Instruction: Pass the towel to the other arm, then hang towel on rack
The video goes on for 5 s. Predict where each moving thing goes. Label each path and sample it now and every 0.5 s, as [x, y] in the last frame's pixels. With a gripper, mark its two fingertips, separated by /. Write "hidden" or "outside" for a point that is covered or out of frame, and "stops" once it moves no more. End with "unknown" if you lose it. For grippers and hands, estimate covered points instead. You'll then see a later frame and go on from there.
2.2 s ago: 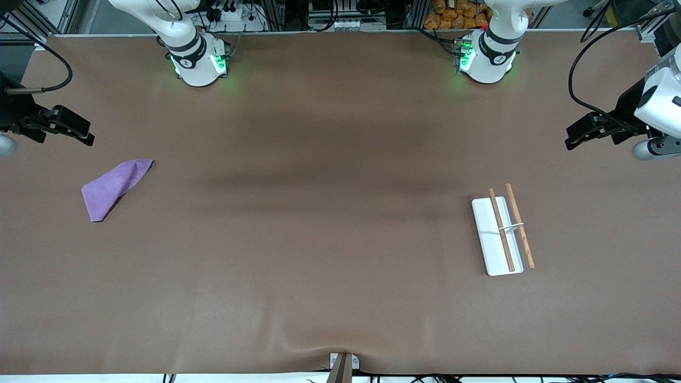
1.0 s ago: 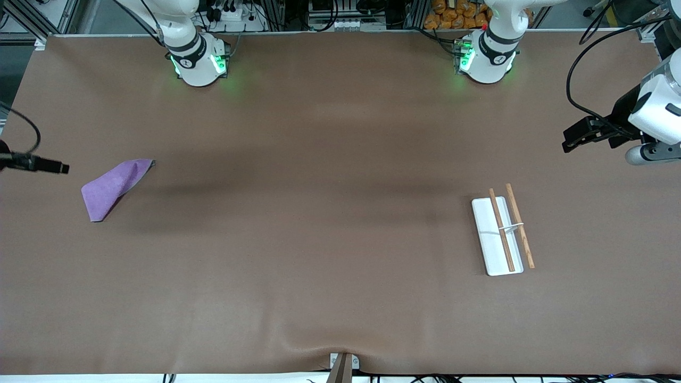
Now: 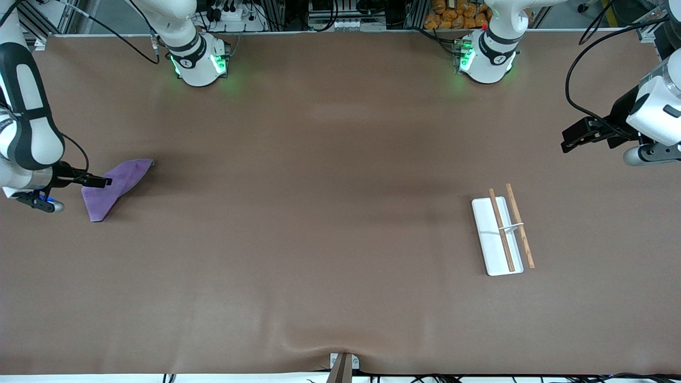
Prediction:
purple towel: [113, 187] [113, 187] [113, 187] [114, 186] [123, 179] [153, 165] [205, 169] [300, 173] [365, 176] [375, 181] [385, 187]
robot's left gripper: [565, 149]/[607, 145] [567, 150]/[609, 145] [567, 150]/[609, 145] [566, 150]/[607, 145] [566, 150]/[607, 145] [566, 150]/[607, 145] [555, 153]/[596, 149] [532, 160]/[567, 157] [509, 176]/[537, 172] [493, 191]/[512, 176] [461, 199]/[479, 178]
robot's right gripper: [86, 172]/[109, 181] [105, 173]/[121, 179] [111, 173]/[120, 176] [118, 174]/[118, 174] [107, 168]/[108, 168] [133, 154]/[133, 154] [186, 157]/[186, 157] [281, 165]/[281, 165] [372, 158]/[372, 158] [380, 164]/[380, 165] [385, 171]/[385, 171]

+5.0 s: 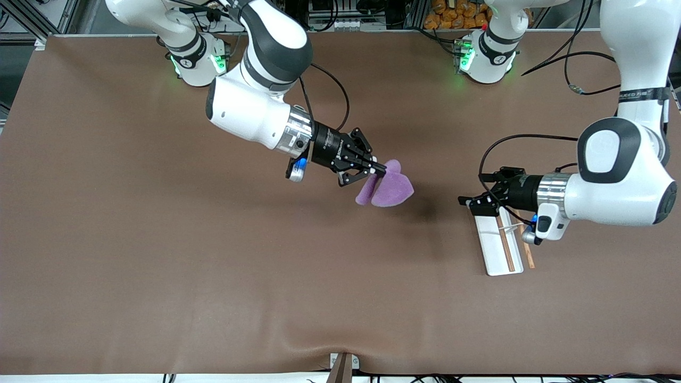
purple towel: [386, 187] [385, 191] [384, 192] [383, 193] [382, 194] [381, 193] [380, 192] [406, 210] [414, 207] [426, 200] [459, 206]
robot's left gripper: [460, 200]/[478, 178] [438, 205]/[455, 177] [428, 215]/[438, 183] [416, 213]/[423, 183] [403, 208]/[409, 182] [401, 203]/[405, 186] [402, 196]/[402, 194] [413, 200]/[413, 199] [429, 193]/[429, 192] [448, 196]/[449, 195] [472, 199]/[473, 199]
robot's right gripper: [385, 172]/[385, 172] [383, 175]/[383, 175] [382, 175]/[382, 176] [382, 176]/[382, 176] [382, 176]/[382, 176] [382, 175]/[382, 176] [381, 176]/[381, 176] [381, 171]/[379, 181] [353, 151]/[356, 185] [255, 140]/[275, 167] [162, 155]/[196, 168]

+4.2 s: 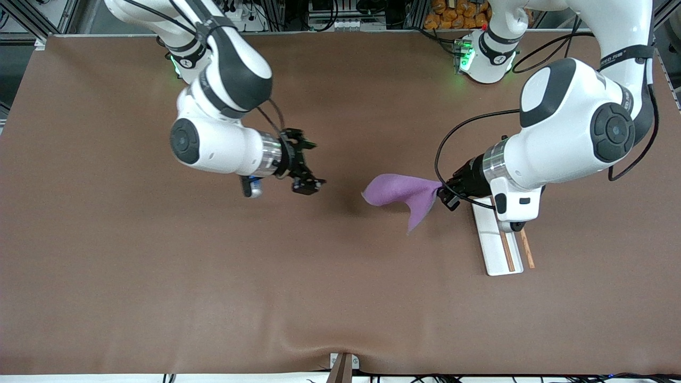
purple towel: [405, 196] [438, 202] [471, 208] [496, 213] [491, 214] [486, 215] [498, 219] [520, 221] [525, 221] [511, 221] [509, 221]
robot's left gripper: [437, 192]/[438, 191] [454, 198]/[455, 197] [489, 198]/[490, 198] [518, 200]/[519, 200] [511, 198]/[511, 199] [505, 204]/[506, 204] [517, 210]/[518, 210] [567, 214]/[568, 214] [578, 215]/[578, 215] [578, 214]/[589, 216] [586, 201]/[616, 209]
robot's right gripper: [315, 148]/[323, 181] [212, 146]/[238, 169] [124, 154]/[161, 164] [44, 95]/[88, 105] [70, 144]/[109, 151] [56, 144]/[97, 150] [48, 141]/[90, 148] stops

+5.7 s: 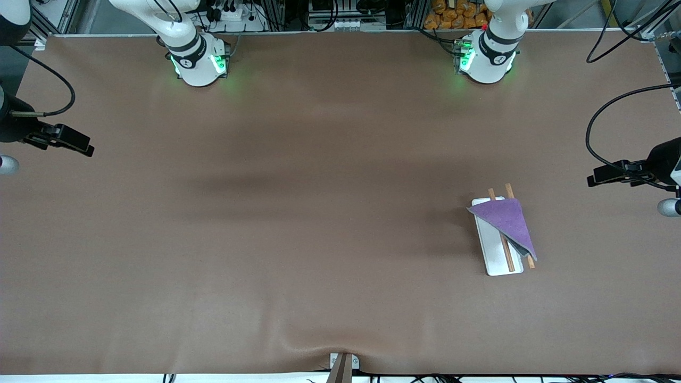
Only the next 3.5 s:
robot's left gripper: [591, 183]/[630, 182] [599, 182]/[641, 183] [600, 175]/[644, 174] [581, 153]/[626, 150] [571, 140]/[616, 137] [580, 136]/[623, 131] [580, 135]/[624, 130] [586, 135]/[629, 129]

